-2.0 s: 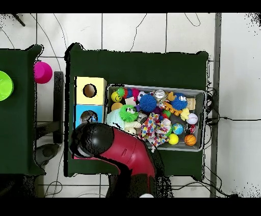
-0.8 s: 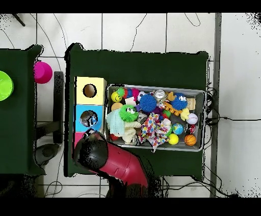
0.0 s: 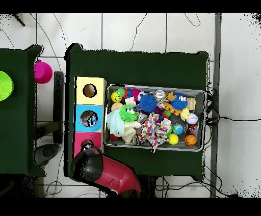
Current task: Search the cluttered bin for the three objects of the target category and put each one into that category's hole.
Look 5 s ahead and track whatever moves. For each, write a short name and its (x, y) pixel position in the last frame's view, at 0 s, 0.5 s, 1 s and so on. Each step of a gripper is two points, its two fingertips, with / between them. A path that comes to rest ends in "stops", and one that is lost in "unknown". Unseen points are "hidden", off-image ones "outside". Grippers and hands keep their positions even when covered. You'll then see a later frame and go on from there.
gripper: (97, 149)/(97, 149) (90, 151)/(90, 151) (85, 146)/(85, 146) (84, 136)/(84, 136) stops

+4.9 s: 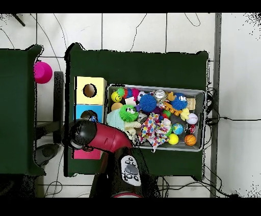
gripper: (84, 134)/(84, 134) (84, 135)/(84, 135) (84, 135)/(84, 135) (84, 135)/(84, 135) (89, 132)/(89, 132) (104, 126)/(104, 126) (109, 121)/(109, 121) (105, 120)/(105, 120) (103, 117)/(103, 117) (103, 111)/(103, 111) (100, 117)/(100, 117)

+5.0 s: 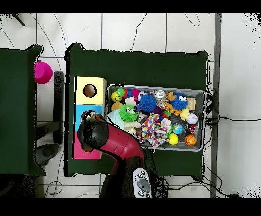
gripper: (100, 117)/(100, 117) (98, 121)/(98, 121) (99, 121)/(99, 121) (99, 120)/(99, 120) (99, 120)/(99, 120) (97, 121)/(97, 121) (99, 120)/(99, 120) (99, 119)/(99, 119) (94, 124)/(94, 124) (80, 134)/(80, 134) (82, 129)/(82, 129)

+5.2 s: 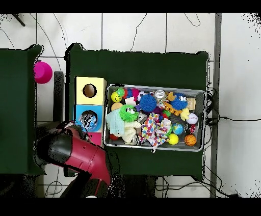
gripper: (85, 126)/(85, 126) (92, 121)/(92, 121) (92, 121)/(92, 121) (91, 121)/(91, 121) (92, 120)/(92, 120) (92, 120)/(92, 120) (94, 116)/(94, 116) (97, 115)/(97, 115) (99, 111)/(99, 111) (99, 112)/(99, 112) (96, 122)/(96, 122)

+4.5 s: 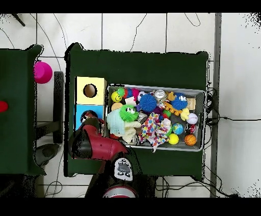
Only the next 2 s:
gripper: (99, 112)/(99, 112) (96, 122)/(96, 122) (100, 134)/(100, 134) (107, 137)/(107, 137) (120, 123)/(129, 129)

